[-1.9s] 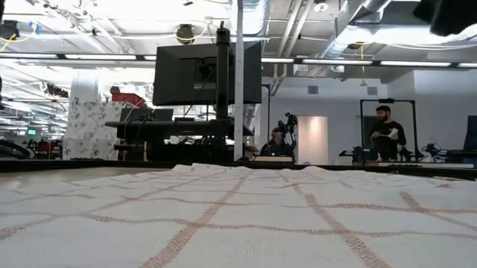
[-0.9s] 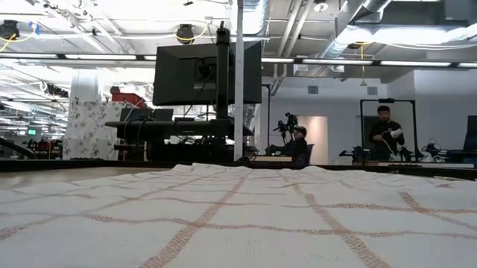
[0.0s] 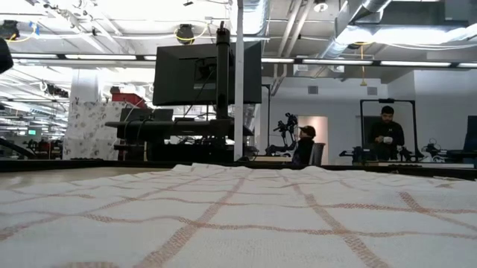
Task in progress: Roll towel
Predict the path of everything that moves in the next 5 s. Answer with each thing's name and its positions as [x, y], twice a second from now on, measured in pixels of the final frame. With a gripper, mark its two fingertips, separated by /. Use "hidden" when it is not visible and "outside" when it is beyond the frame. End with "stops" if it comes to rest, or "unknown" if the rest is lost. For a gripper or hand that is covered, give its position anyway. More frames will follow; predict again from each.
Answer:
white towel with red checks: [246, 217] [246, 217] [246, 217] [239, 103] [242, 101] [246, 120] [265, 151] [269, 161] [275, 166] [274, 164] [272, 161]
robot's left gripper: outside outside outside outside outside [93, 16]/[93, 16] [158, 94]/[158, 94] [172, 112]/[172, 112] [182, 134]/[182, 134] [181, 134]/[181, 134] [181, 123]/[181, 123]
robot's right gripper: outside outside outside outside outside [434, 22]/[434, 22] [377, 103]/[377, 103] [352, 125]/[352, 125] [347, 144]/[347, 144] [340, 147]/[340, 147] [334, 137]/[334, 137]

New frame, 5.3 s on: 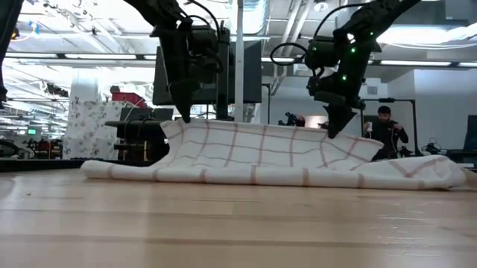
white towel with red checks: [271, 160] [268, 165] [264, 169] [262, 171] [263, 171] [264, 171] [266, 171] [274, 171] [280, 170] stops
robot's left gripper: [185, 121]/[185, 121] [182, 121]/[182, 121] [178, 121]/[178, 123] [159, 143]/[161, 141] [146, 162]/[147, 160] [155, 162]/[157, 160] [159, 162]/[161, 160] [157, 162]/[158, 160] [168, 160]/[168, 159] [168, 170]/[166, 171] [153, 177]/[152, 177]
robot's right gripper: [336, 138]/[336, 138] [332, 138]/[333, 138] [339, 140]/[348, 139] [321, 156]/[331, 159] [319, 167]/[324, 167] [324, 171]/[326, 171] [323, 171]/[328, 171] [330, 159]/[330, 159] [333, 156]/[333, 156] [332, 156]/[332, 156] [346, 159]/[346, 159]

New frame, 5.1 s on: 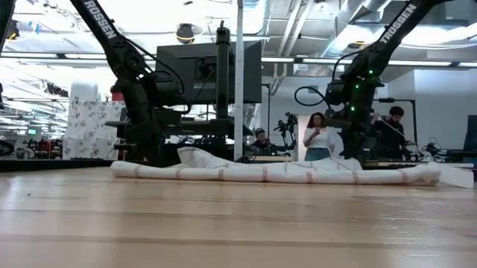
white towel with red checks: [279, 170] [283, 168] [270, 170] [270, 171] [270, 172] [270, 173] [273, 174] [270, 175] [262, 175] [257, 175] [255, 175]
robot's left gripper: [153, 177]/[152, 177] [153, 177]/[152, 178] [173, 149]/[174, 149] [189, 152]/[190, 152] [187, 163]/[188, 163] [165, 158]/[167, 157] [160, 133]/[161, 130] [138, 174]/[141, 171] [115, 173]/[118, 170] [174, 114]/[177, 112] [177, 158]/[180, 157]
robot's right gripper: [348, 159]/[348, 159] [353, 154]/[353, 154] [352, 145]/[361, 148] [287, 132]/[298, 142] [281, 181]/[298, 185] [297, 172]/[310, 179] [301, 129]/[311, 135] [327, 170]/[337, 170] [343, 161]/[354, 163] [304, 143]/[313, 150] [285, 152]/[298, 161]

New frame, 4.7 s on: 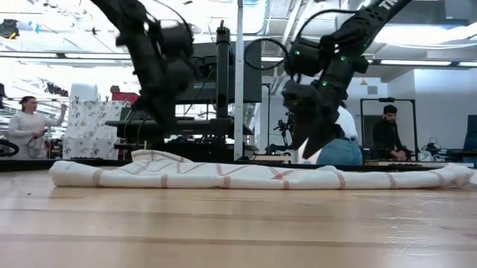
robot's left gripper: [172, 132]/[175, 130] [178, 161]/[181, 161] [178, 159]/[178, 159] [183, 149]/[183, 149] [184, 141]/[185, 142] [182, 147]/[183, 148] [175, 156]/[178, 156] [171, 165]/[174, 164] [170, 167]/[173, 167] [164, 168]/[166, 168] [161, 169]/[164, 169]
robot's right gripper: [294, 149]/[304, 157] [286, 153]/[299, 161] [286, 153]/[298, 161] [292, 156]/[304, 163] [296, 141]/[308, 145] [330, 159]/[343, 163] [322, 163]/[335, 169] [321, 163]/[334, 169] [317, 163]/[329, 168] [331, 171]/[331, 171] [338, 166]/[338, 166]

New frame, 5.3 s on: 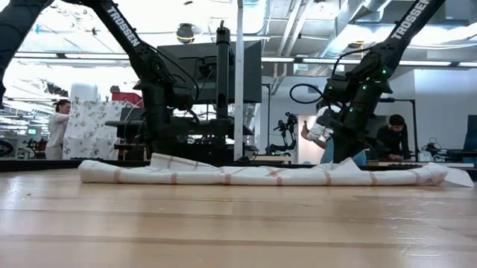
white towel with red checks: [265, 173] [268, 175] [268, 175] [279, 176] [247, 176] stops
robot's left gripper: [162, 166]/[165, 166] [176, 123]/[178, 122] [163, 164]/[166, 164] [139, 180]/[142, 180] [179, 126]/[181, 123] [126, 183]/[127, 181] [130, 180]/[132, 179] [211, 99]/[213, 94] [168, 67]/[157, 53] [105, 135]/[80, 145] [103, 171]/[90, 192]
robot's right gripper: [335, 164]/[337, 165] [332, 138]/[340, 144] [374, 168]/[380, 170] [413, 187]/[418, 187] [352, 148]/[360, 152] [342, 176]/[351, 177] [350, 157]/[359, 160] [330, 93]/[333, 101] [393, 60]/[367, 73] [417, 151]/[388, 138] [431, 191]/[402, 170]

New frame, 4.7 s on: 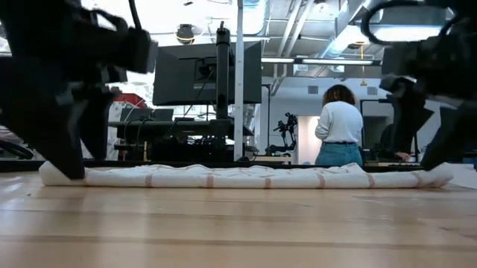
white towel with red checks: [247, 176] [247, 176] [245, 176] [241, 175] [241, 169] [243, 162] [246, 165] [246, 173] [246, 180] [246, 185] [246, 188]
robot's left gripper: [100, 160]/[80, 178] [111, 168]/[101, 189] [101, 185]/[100, 187] [39, 182]/[39, 182] outside outside [43, 125]/[43, 125] [68, 146]/[68, 146] [94, 159]/[94, 159] [104, 139]/[94, 136] [108, 127]/[94, 120]
robot's right gripper: [420, 168]/[393, 152] [419, 195]/[394, 171] [413, 197]/[406, 191] [460, 199]/[460, 199] outside outside outside outside outside outside outside

